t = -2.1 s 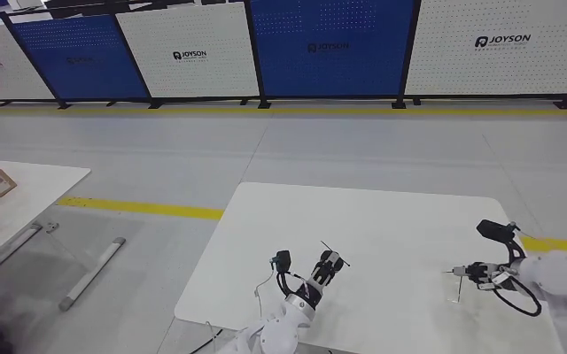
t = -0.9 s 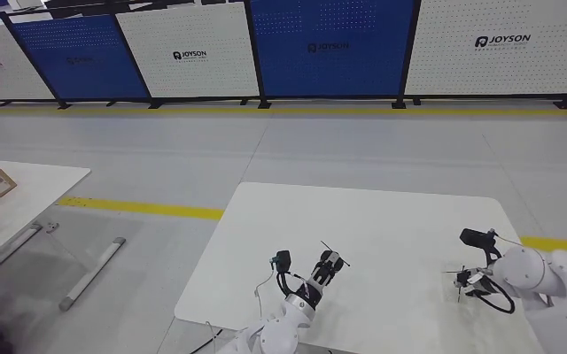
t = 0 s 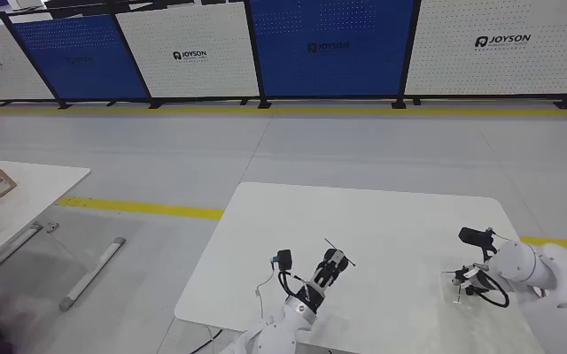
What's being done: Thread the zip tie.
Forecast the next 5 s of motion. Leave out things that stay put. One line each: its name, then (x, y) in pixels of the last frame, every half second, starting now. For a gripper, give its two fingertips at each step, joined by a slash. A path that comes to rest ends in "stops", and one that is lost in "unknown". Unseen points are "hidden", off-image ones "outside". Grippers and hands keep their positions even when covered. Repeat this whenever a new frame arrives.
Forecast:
black zip tie: (340, 251) (345, 260) (338, 254) (350, 250) (331, 238) (332, 242) (333, 244) (334, 245) (331, 245) (336, 252) (341, 255)
black zip tie: (461, 284) (461, 284) (461, 284) (461, 284) (461, 284) (461, 284) (461, 284) (459, 283) (468, 276) (472, 267) (457, 260)
robot's left gripper: (343, 249)/(343, 249) (354, 262)/(354, 262) (333, 252)/(333, 252) (358, 252)/(359, 252) (329, 232)/(329, 232) (336, 240)/(336, 240) (335, 241)/(335, 241) (337, 242)/(337, 242) (332, 240)/(332, 240) (342, 254)/(342, 254) (345, 253)/(345, 253)
robot's right gripper: (451, 282)/(466, 286) (452, 281)/(465, 285) (450, 280)/(468, 285) (449, 281)/(469, 287) (448, 282)/(468, 286) (450, 282)/(465, 286) (454, 285)/(462, 287) (457, 285)/(459, 286) (464, 279)/(464, 279) (473, 273)/(474, 273) (444, 256)/(445, 256)

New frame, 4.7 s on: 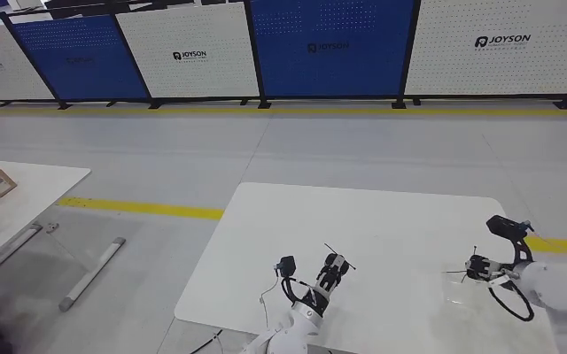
black zip tie: (470, 264) (448, 258) (413, 262) (410, 263) (411, 264) (413, 266) (414, 267) (408, 270) (397, 274) (396, 273) (416, 282)
robot's right gripper: (466, 265)/(467, 265) (444, 257)/(445, 257) (409, 259)/(409, 259) (406, 260)/(406, 260) (397, 261)/(398, 261) (397, 261)/(398, 261) (410, 263)/(410, 263) (408, 263)/(409, 263) (392, 270)/(392, 271) (392, 270)/(392, 271) (423, 274)/(423, 274)

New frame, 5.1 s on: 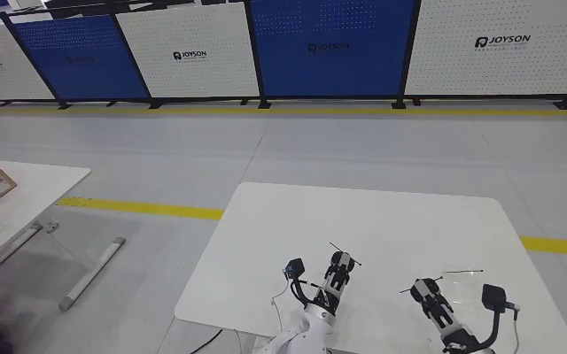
black zip tie: (421, 285) (412, 280) (405, 277) (396, 277) (390, 267) (384, 266) (386, 264) (384, 262) (383, 262) (382, 260) (380, 258)
robot's right gripper: (416, 279)/(416, 280) (406, 274)/(406, 274) (396, 272)/(396, 272) (390, 272)/(390, 272) (385, 262)/(385, 262) (381, 262)/(381, 262) (382, 258)/(383, 258) (380, 257)/(380, 257) (380, 257)/(380, 257) (379, 255)/(379, 255) (376, 253)/(376, 253)

